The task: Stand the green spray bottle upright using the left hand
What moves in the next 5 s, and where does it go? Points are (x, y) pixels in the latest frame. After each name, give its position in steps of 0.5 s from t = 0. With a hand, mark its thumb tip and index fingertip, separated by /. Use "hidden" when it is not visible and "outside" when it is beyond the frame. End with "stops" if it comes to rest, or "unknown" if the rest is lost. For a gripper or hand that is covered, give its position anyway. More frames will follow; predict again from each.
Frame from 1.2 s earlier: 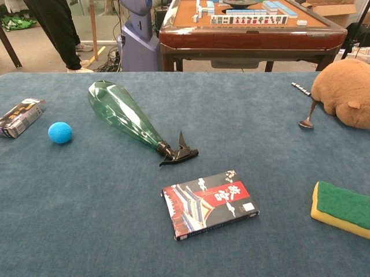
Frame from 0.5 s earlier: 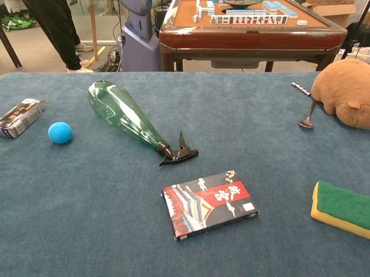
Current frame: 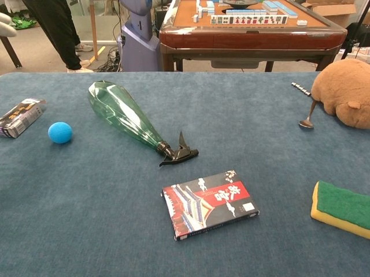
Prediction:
green spray bottle: (132, 120) (132, 120) (132, 120) (132, 120) (132, 120) (132, 121) (134, 117) (137, 95) (138, 84) stops
left robot hand: (0, 80)/(16, 33) (75, 103)/(113, 63) (114, 122)/(154, 96) (117, 129)/(153, 107) (123, 134)/(155, 117) (127, 137)/(154, 121) (131, 131)/(152, 114) (135, 96)/(146, 74) (130, 66)/(132, 48) (127, 65)/(129, 41) (102, 63)/(103, 28)

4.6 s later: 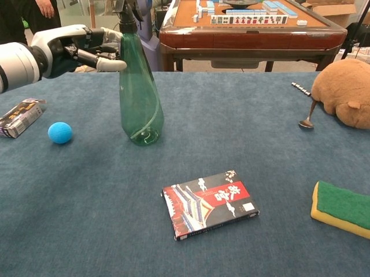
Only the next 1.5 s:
left robot hand: (126, 65)/(129, 39) (95, 62)/(97, 25) outside outside

